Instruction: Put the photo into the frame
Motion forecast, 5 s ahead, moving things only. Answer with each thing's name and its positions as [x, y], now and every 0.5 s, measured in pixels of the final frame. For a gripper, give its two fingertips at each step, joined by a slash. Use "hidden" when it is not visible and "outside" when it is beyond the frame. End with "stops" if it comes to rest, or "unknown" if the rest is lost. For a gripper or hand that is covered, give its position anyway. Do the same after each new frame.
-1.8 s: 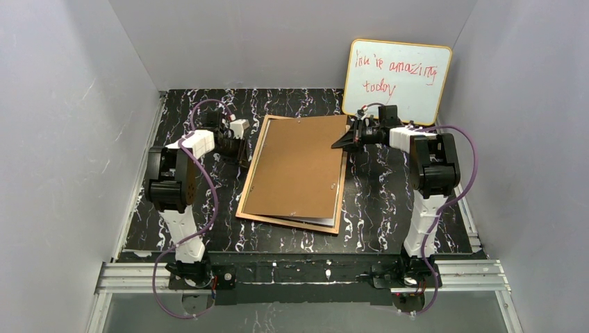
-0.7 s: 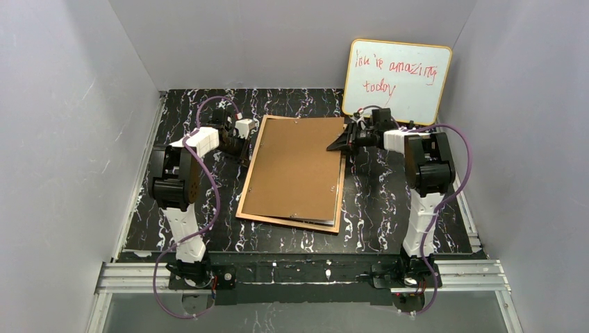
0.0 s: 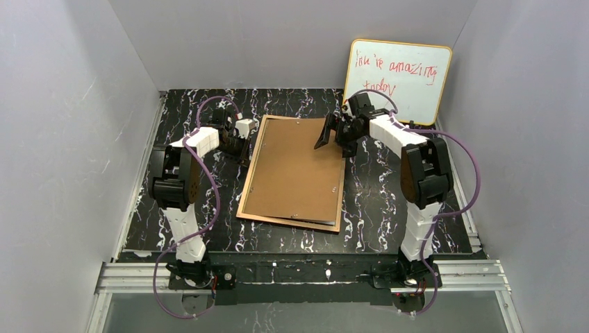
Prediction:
left gripper: [246, 166]/[249, 163] [246, 166]/[249, 163] [246, 166]/[249, 163] [246, 170]/[249, 167] [245, 178]/[248, 176] [244, 190]/[248, 187] [246, 193]/[249, 190] [248, 184]/[251, 182] [250, 189]/[253, 187] stops
right gripper: [314, 148]/[344, 157] [315, 152]/[342, 155] [317, 156]/[343, 157] [305, 156]/[330, 156] [279, 173]/[296, 176] [256, 193]/[270, 196] [253, 192]/[268, 196] [252, 192]/[266, 196] [253, 195]/[265, 199] [252, 195]/[262, 199] [250, 193]/[259, 197]

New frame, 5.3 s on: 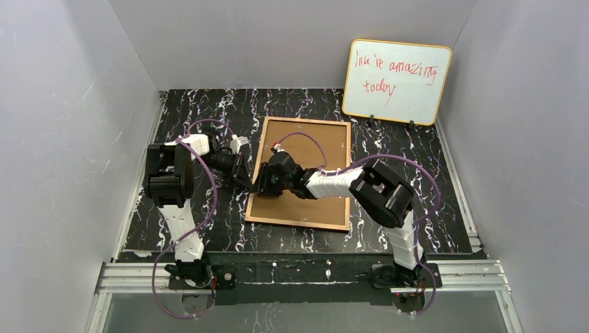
left gripper: [250, 189]/[253, 187] [250, 189]/[253, 187] [250, 189]/[253, 187] [250, 189]/[253, 187] [250, 189]/[253, 187] [250, 189]/[253, 187] [250, 187]/[253, 184] [252, 175]/[255, 173] [255, 166]/[257, 164] stops
right gripper: [249, 192]/[259, 196] [249, 191]/[257, 194] [250, 190]/[258, 194] [252, 191]/[261, 194] [253, 192]/[261, 196] [254, 192]/[260, 195] [258, 186]/[266, 189] [268, 162]/[277, 168] [269, 148]/[278, 154] [264, 147]/[270, 152] [261, 145]/[267, 151]

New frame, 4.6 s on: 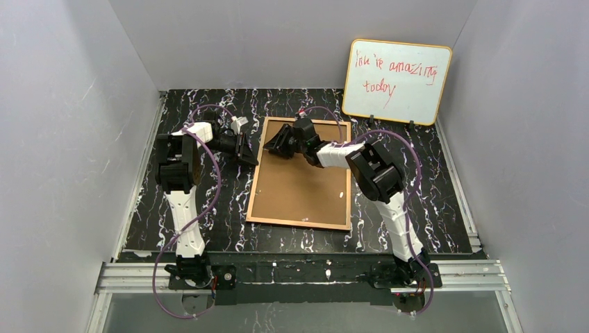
wooden picture frame: [303, 173] [303, 173] [303, 173] [303, 173] [303, 173] [301, 173] [283, 171] [282, 178] [282, 182] [284, 182] [297, 184]
brown backing board: [303, 173] [303, 173] [303, 173] [303, 173] [303, 173] [301, 173] [283, 171] [282, 178] [282, 182] [284, 182] [297, 184]
left gripper: [256, 166]/[259, 163] [256, 166]/[259, 163] [256, 166]/[259, 163] [253, 169]/[256, 166] [250, 180]/[253, 177] [254, 194]/[257, 191] [256, 218]/[260, 215] [227, 167]/[231, 165] [204, 145]/[208, 142] [215, 165]/[220, 162] [230, 191]/[234, 188]
right gripper: [263, 147]/[270, 152] [261, 144]/[267, 150] [260, 143]/[265, 149] [290, 124]/[298, 137] [347, 119]/[362, 140] [333, 137]/[352, 153] [281, 121]/[299, 130] [314, 144]/[334, 156] [333, 177]/[355, 191] [335, 184]/[356, 200] [346, 154]/[367, 169]

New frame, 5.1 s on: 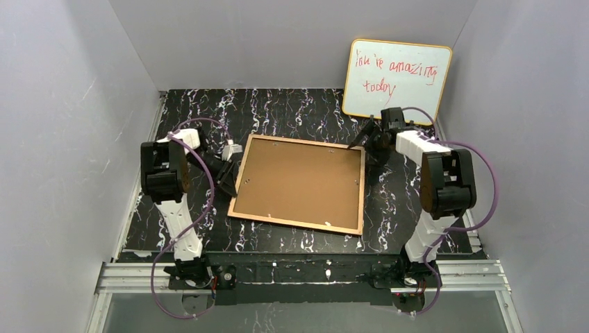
right gripper: [348, 148]/[370, 162] [343, 129]/[360, 144] [267, 172]/[284, 181] [252, 174]/[267, 183] [240, 175]/[253, 184] [237, 174]/[250, 182] [236, 173]/[247, 181] [238, 170]/[248, 178] [265, 153]/[280, 165] [359, 142]/[378, 163] [348, 157]/[368, 173]

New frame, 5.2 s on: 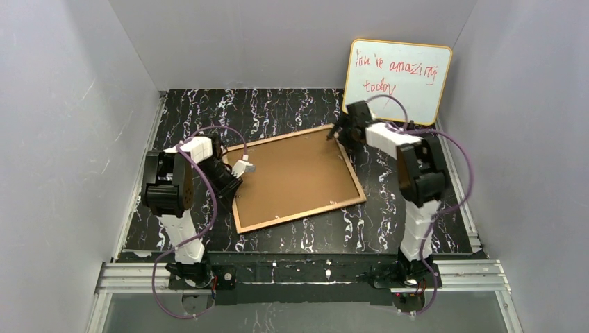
wooden picture frame: [290, 178] [283, 175] [276, 173] [274, 173] [289, 181] [294, 182] stops
brown backing board: [290, 178] [283, 175] [276, 173] [274, 173] [289, 181] [294, 182] stops
left gripper: [227, 207]/[232, 204] [216, 192]/[220, 190] [204, 178]/[209, 175] [200, 170]/[205, 168] [224, 194]/[228, 192] [231, 203]/[235, 200] [233, 200]/[236, 198] [234, 204]/[238, 202] stops
right gripper: [328, 138]/[348, 154] [330, 160]/[352, 174] [332, 182]/[356, 195] [330, 195]/[355, 208] [321, 171]/[342, 186] [327, 151]/[345, 166] [272, 170]/[289, 179] [245, 188]/[261, 196] [239, 191]/[254, 199] [238, 188]/[251, 197] [238, 187]/[249, 197]

